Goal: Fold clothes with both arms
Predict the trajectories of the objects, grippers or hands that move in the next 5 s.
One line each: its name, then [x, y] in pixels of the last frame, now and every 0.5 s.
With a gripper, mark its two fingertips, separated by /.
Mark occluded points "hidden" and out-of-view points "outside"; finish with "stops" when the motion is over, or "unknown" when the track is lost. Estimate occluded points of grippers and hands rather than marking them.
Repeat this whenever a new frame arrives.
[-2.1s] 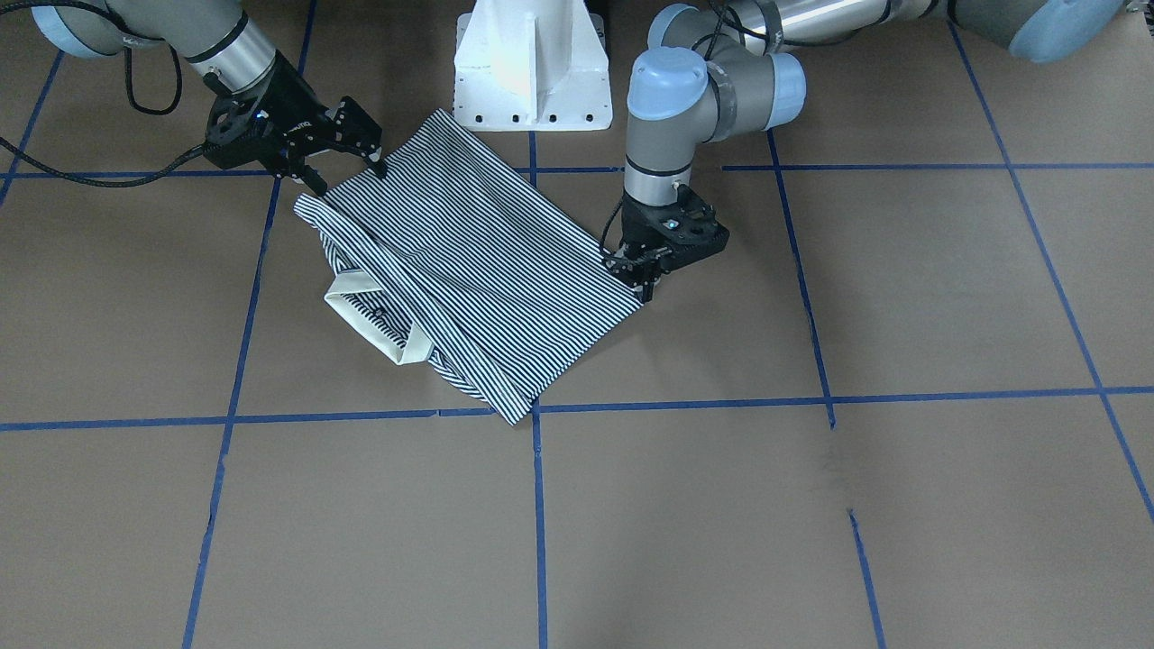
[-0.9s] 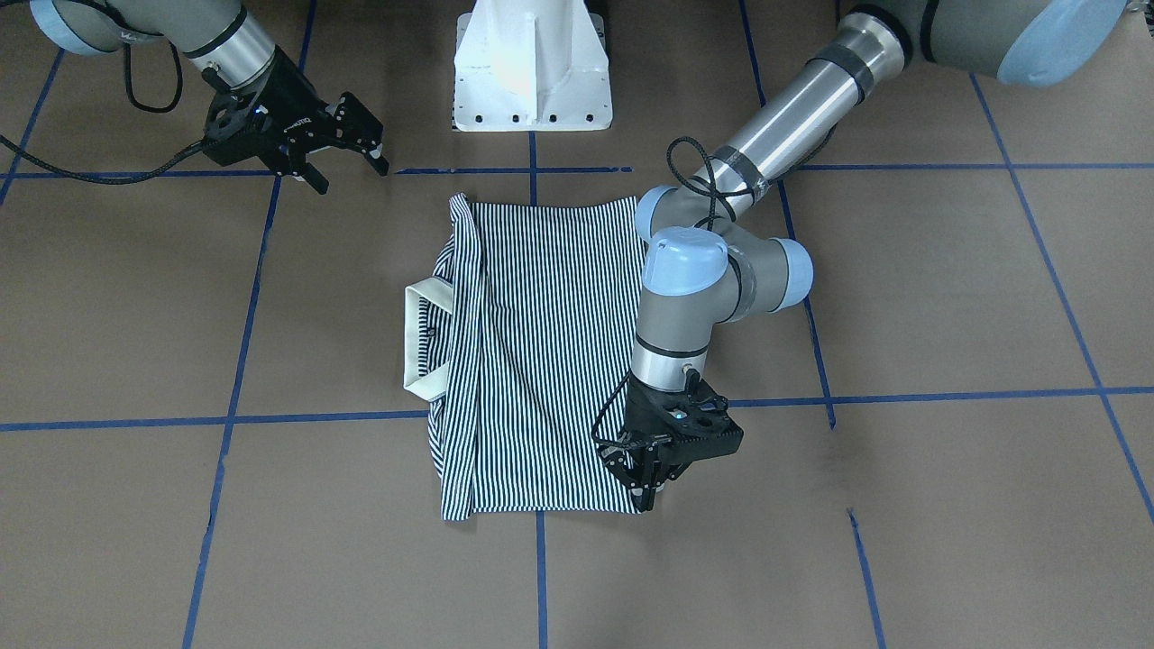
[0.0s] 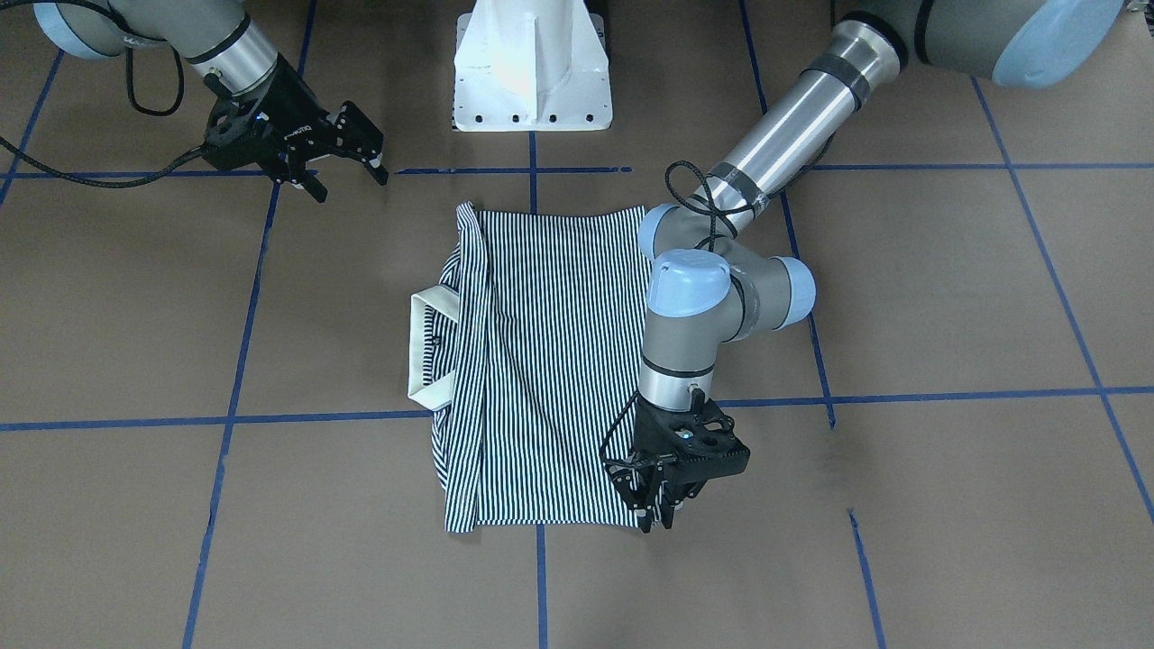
robot's left gripper: [678, 532]/[639, 539] [724, 484]/[655, 490] [749, 451]/[681, 453] [749, 449]/[681, 451] [749, 449]/[681, 451] [746, 449]/[679, 450] stops
robot's right gripper: [396, 199]/[339, 215] [457, 235]/[390, 244] [502, 238]/[439, 242] [495, 242]/[436, 246] [479, 245]/[420, 248] [427, 249]/[365, 252] [413, 249]/[346, 256] [479, 296]/[415, 307] [472, 299]/[410, 309] [456, 303]/[394, 313] [362, 311]/[293, 323]

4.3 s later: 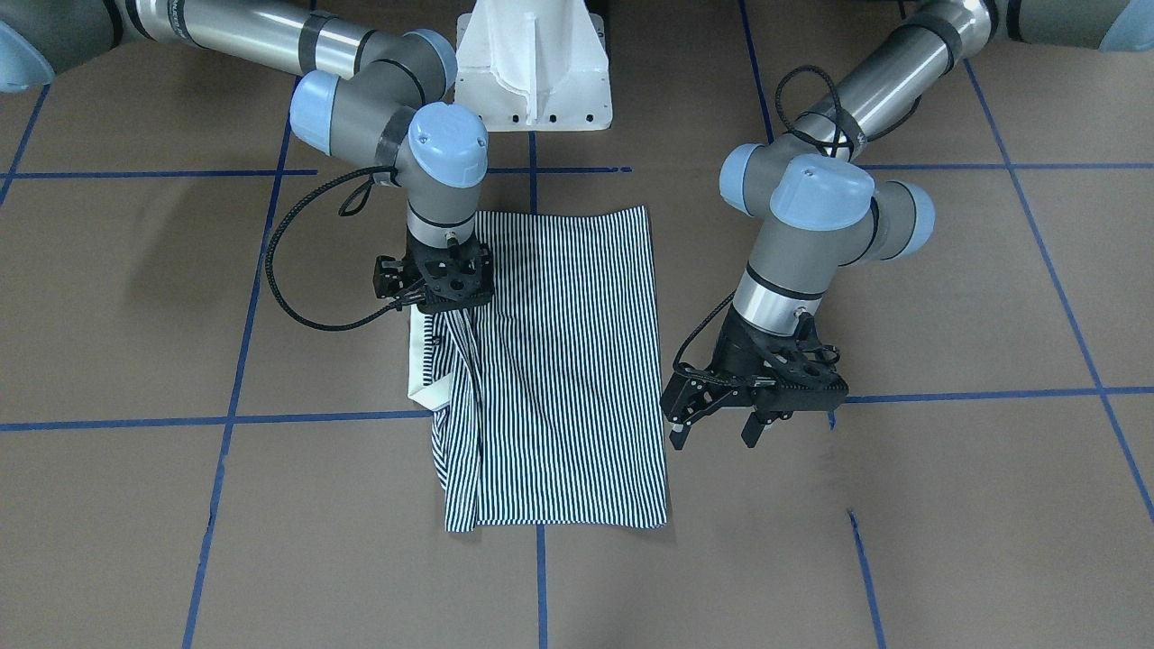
robot's left gripper: [744, 448]/[677, 449] [741, 448]/[673, 448] [739, 447]/[671, 447] [738, 444]/[670, 444] [736, 439]/[669, 438] [737, 437]/[670, 435] [737, 438]/[670, 435] [733, 437]/[666, 435] [729, 431]/[660, 427] [717, 355]/[658, 359] [654, 235]/[604, 254]
robot's right gripper: [464, 300]/[402, 310] [413, 312]/[348, 321] [343, 313]/[272, 327] [451, 391]/[379, 408] [496, 413]/[428, 430] [488, 406]/[423, 423] [474, 411]/[409, 427] [394, 443]/[322, 464] [311, 471]/[229, 499] [368, 410]/[289, 435] [402, 327]/[330, 347]

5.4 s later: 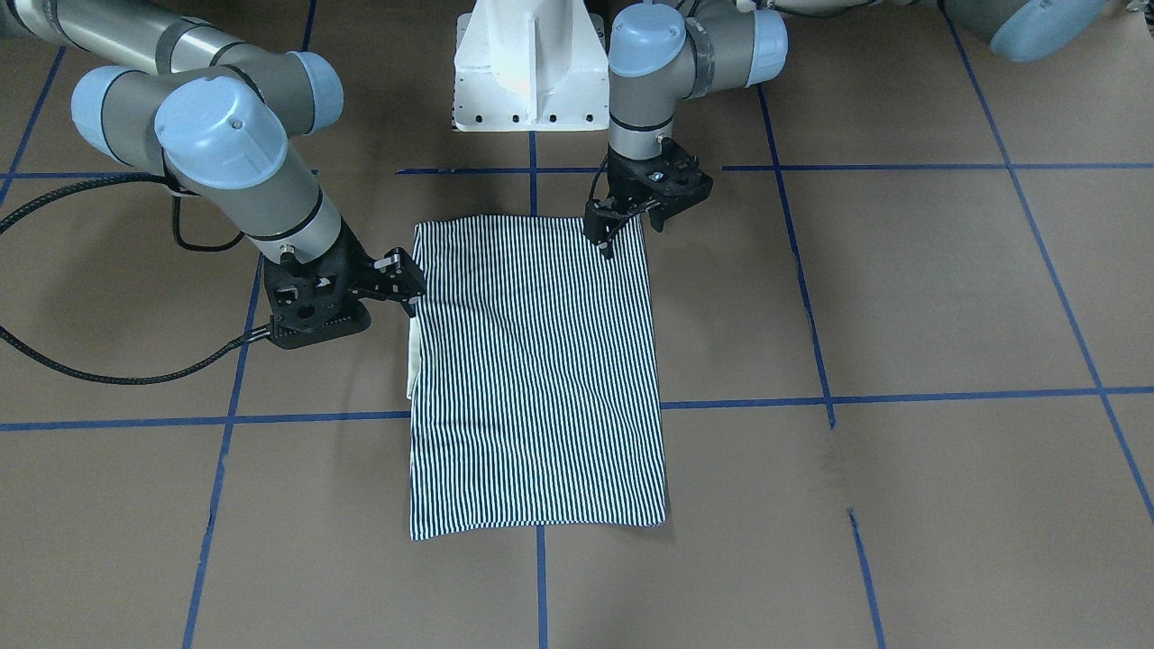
robot's left gripper: [654, 234]/[606, 258] [652, 229]/[606, 252] [642, 219]/[597, 239] [630, 229]/[610, 238] [621, 231]/[620, 232] [634, 221]/[633, 221] stops
robot's right gripper: [412, 315]/[340, 334] [414, 314]/[342, 333] [413, 316]/[340, 333] [411, 317]/[339, 334] [412, 316]/[340, 333] [452, 280]/[383, 290] [494, 253]/[434, 241] [512, 238]/[469, 208] [507, 240]/[466, 208] [503, 249]/[463, 217] [502, 248]/[465, 218]

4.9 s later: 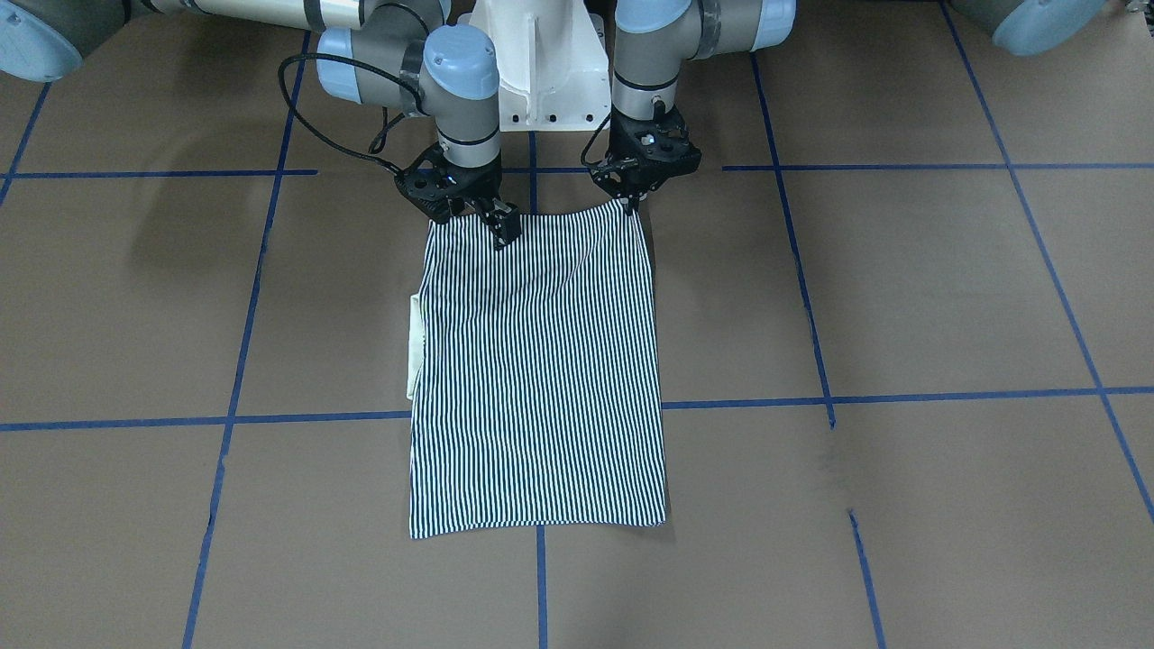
striped shirt with white collar: [536, 371] [536, 368] [536, 365] [535, 352] [533, 335] [532, 318] [533, 336] [533, 360] [533, 374] stops
robot's left gripper: [629, 216]/[628, 217] [628, 215]/[627, 216] [625, 215]/[624, 215] [610, 177]/[609, 177] [612, 134]/[611, 134] [612, 184]/[611, 184] [610, 226]/[610, 226] [642, 335]/[641, 336] [745, 433]/[695, 450] [762, 419]/[702, 436] [928, 399]/[859, 406]
robot's right gripper: [502, 250]/[463, 218] [491, 240]/[480, 231] [492, 232]/[488, 229] [489, 191]/[485, 189] [479, 175]/[475, 173] [478, 212]/[473, 210] [494, 241]/[489, 239] [497, 369]/[490, 366] [474, 494]/[421, 479] [397, 528]/[320, 515] [102, 497]/[10, 506]

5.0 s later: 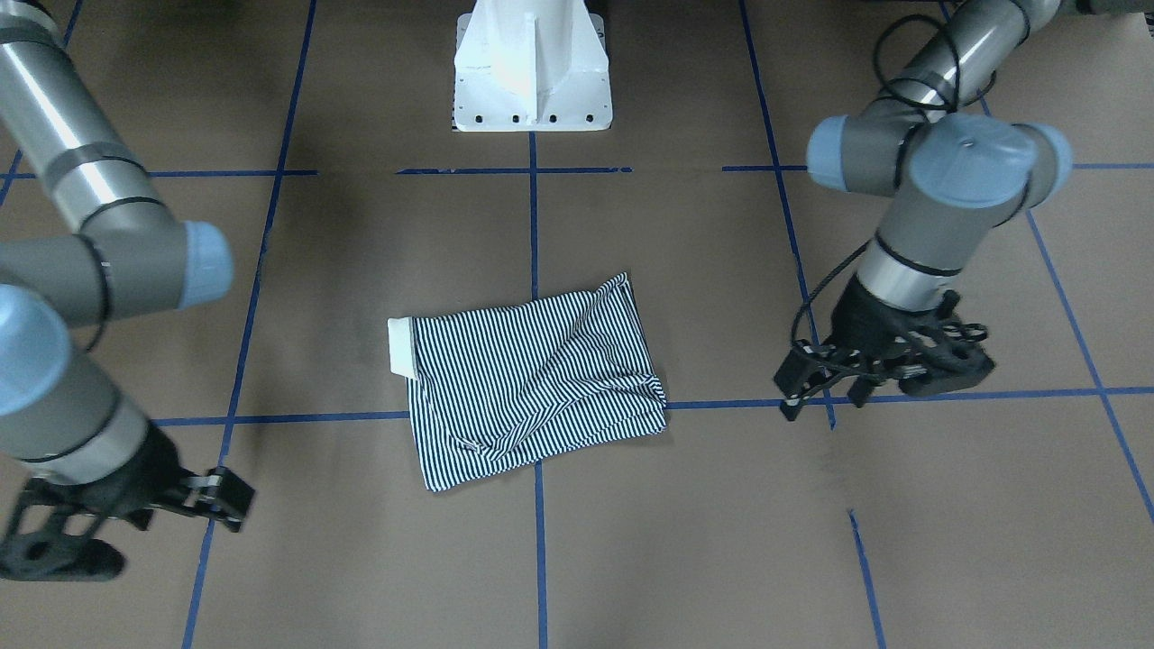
robot's left gripper: [934, 398]/[864, 405] [899, 362]/[839, 378] [704, 371]/[664, 404] [658, 388]/[633, 409] [651, 389]/[638, 399] [662, 390]/[649, 400] [669, 383]/[643, 403] [650, 391]/[649, 391] [680, 412]/[680, 413] [711, 427]/[699, 433] [811, 421]/[754, 439]
robot's right gripper: [95, 495]/[4, 504] outside outside outside outside outside outside outside outside outside outside

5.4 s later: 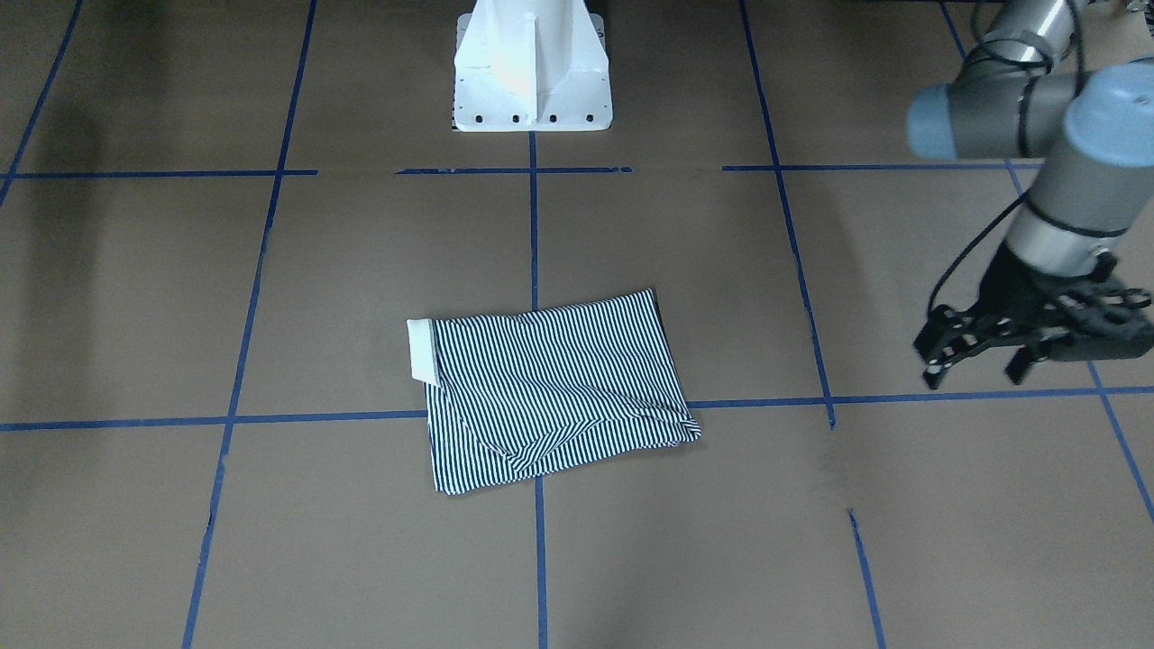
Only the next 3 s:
robot's left gripper: [1007, 385]/[928, 389] outside outside outside outside stops

